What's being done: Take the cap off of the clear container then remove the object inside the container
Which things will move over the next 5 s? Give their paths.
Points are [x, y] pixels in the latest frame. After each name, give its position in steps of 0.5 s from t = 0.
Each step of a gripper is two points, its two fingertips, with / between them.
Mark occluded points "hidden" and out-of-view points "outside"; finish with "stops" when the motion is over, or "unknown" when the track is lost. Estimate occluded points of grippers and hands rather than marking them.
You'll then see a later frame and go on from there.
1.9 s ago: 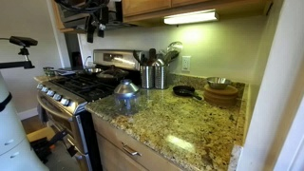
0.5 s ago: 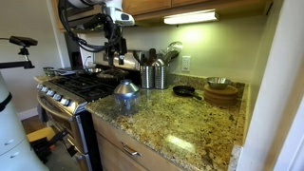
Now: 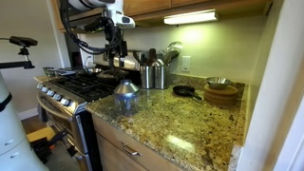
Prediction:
silver dome-shaped cap: [126, 89] [126, 89] [126, 89] [126, 89] [126, 89] [126, 89] [126, 88] [126, 80] [124, 73] [120, 74] [119, 81]
gripper: [122, 67]/[113, 66] [128, 75]/[118, 73] [130, 80]/[120, 76] [130, 84]/[120, 80] [129, 85]/[122, 82] [129, 84]/[123, 81] [129, 83]/[122, 81] [130, 75]/[123, 74] [127, 65]/[120, 65] [121, 66]/[114, 66] [122, 76]/[114, 75]

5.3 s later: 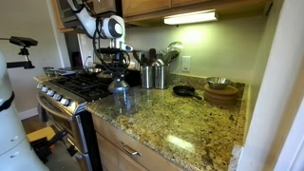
silver dome-shaped cap: [119, 85] [121, 92] [122, 93] stops
gripper: [122, 80]/[115, 79] [124, 86]/[117, 84] [126, 88]/[119, 86] [127, 83]/[116, 81] [125, 73]/[115, 72] [131, 75]/[121, 73] [128, 84]/[122, 81] [126, 92]/[120, 87] [127, 95]/[123, 90] [129, 98]/[125, 93] [130, 100]/[127, 96]

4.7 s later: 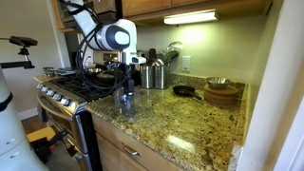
gray chopper blade: [128, 104] [128, 104] [129, 104] [129, 98] [129, 93] [127, 89] [119, 85] [111, 81] [107, 83] [108, 92] [110, 96]
gripper: [130, 99]/[126, 94] [130, 102]/[127, 98] [130, 102]/[129, 100] [130, 101]/[129, 99] [133, 94]/[132, 93] [130, 86]/[128, 85] [124, 73]/[122, 73] [114, 72]/[112, 72] [108, 81]/[106, 81] [111, 91]/[108, 91] [114, 97]/[111, 96]

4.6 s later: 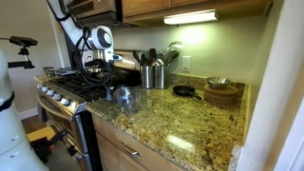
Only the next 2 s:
gripper: [112, 93]/[109, 92] [114, 97]/[111, 96] [115, 92]/[110, 92] [117, 80]/[110, 79] [119, 73]/[111, 72]

